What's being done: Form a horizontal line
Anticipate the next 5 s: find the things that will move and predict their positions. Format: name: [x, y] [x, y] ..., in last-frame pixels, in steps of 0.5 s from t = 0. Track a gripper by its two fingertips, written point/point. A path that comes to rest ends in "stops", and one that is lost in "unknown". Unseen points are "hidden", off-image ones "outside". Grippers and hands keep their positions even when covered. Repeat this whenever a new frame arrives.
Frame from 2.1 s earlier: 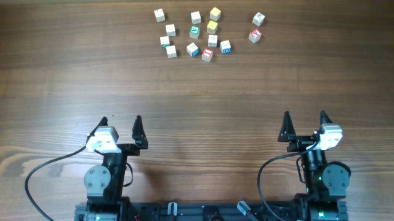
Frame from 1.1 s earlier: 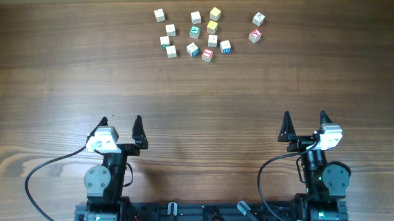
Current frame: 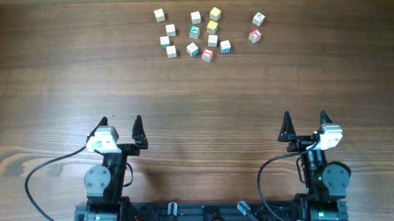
robot's left gripper: [107, 118]/[138, 117] [107, 118]/[138, 117] [107, 118]/[138, 117] [106, 117]/[138, 116] [113, 112]/[145, 116] [105, 91]/[140, 95] [112, 56]/[148, 56] [140, 8]/[174, 9] [159, 13]/[188, 14] [157, 31]/[184, 31] [157, 39]/[180, 38]

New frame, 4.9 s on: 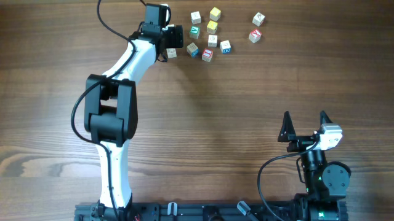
robot's left gripper: [156, 36]/[180, 36] [154, 41]/[171, 39] [157, 40]/[163, 39] [150, 31]/[157, 30] [144, 43]/[152, 42] [165, 82]/[173, 82] [175, 100]/[182, 99] [180, 104]/[187, 103] [186, 101]/[193, 100] [201, 95]/[208, 95] [221, 93]/[227, 93]

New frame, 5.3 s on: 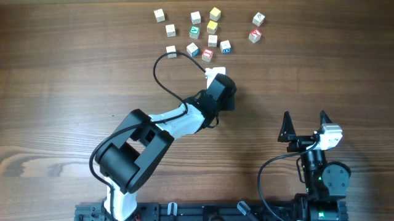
robot's left gripper: [223, 93]/[231, 93] [229, 93]/[241, 93] [229, 96]/[241, 96] [227, 101]/[240, 99] [232, 104]/[245, 102] [218, 90]/[238, 87] outside [200, 32]/[226, 33] [200, 30]/[224, 32] [205, 34]/[229, 37] [209, 38]/[229, 40]

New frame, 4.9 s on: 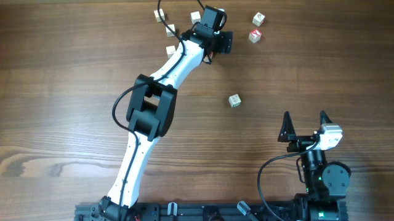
white block with oval mark: hidden hidden [212, 41] hidden hidden hidden hidden hidden hidden [247, 101] [247, 101]
robot's left gripper: [208, 38]/[229, 41] [204, 32]/[228, 33] [204, 34]/[225, 34] [208, 39]/[219, 39] [210, 24]/[216, 24] [246, 37]/[253, 37] [256, 86]/[263, 86] [246, 96]/[253, 95] [244, 96]/[254, 96] [242, 97]/[256, 96] [242, 96]/[258, 95]

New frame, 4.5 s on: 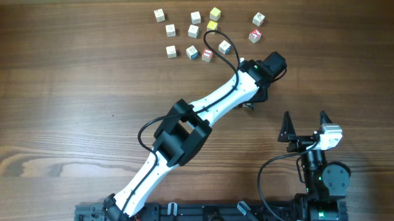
robot's left gripper: [242, 97]/[256, 96] [242, 96]/[258, 95] [241, 86]/[256, 85] [231, 18]/[252, 16] [196, 10]/[217, 10] [209, 20]/[228, 26] [210, 22]/[225, 27] [214, 24]/[221, 26] [214, 11]/[222, 14] [251, 47]/[258, 48] [265, 86]/[273, 89]

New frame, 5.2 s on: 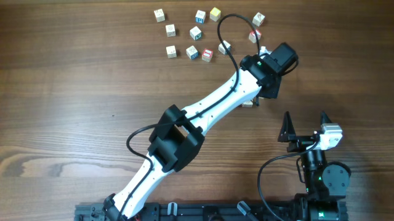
robot's left gripper: [259, 87]/[268, 89] [256, 89]/[269, 92] [234, 65]/[255, 68] [164, 27]/[197, 21] [147, 35]/[180, 27] [144, 39]/[178, 32] [141, 48]/[175, 41] [113, 48]/[142, 30] stops
robot's right gripper: [287, 113]/[319, 112] [287, 113]/[319, 112] [287, 113]/[319, 112] [287, 112]/[320, 112] [299, 107]/[295, 114] [277, 108]/[288, 112] [268, 68]/[290, 77] [241, 46]/[265, 54] [215, 44]/[238, 54] [220, 44]/[230, 50] [222, 46]/[228, 48]

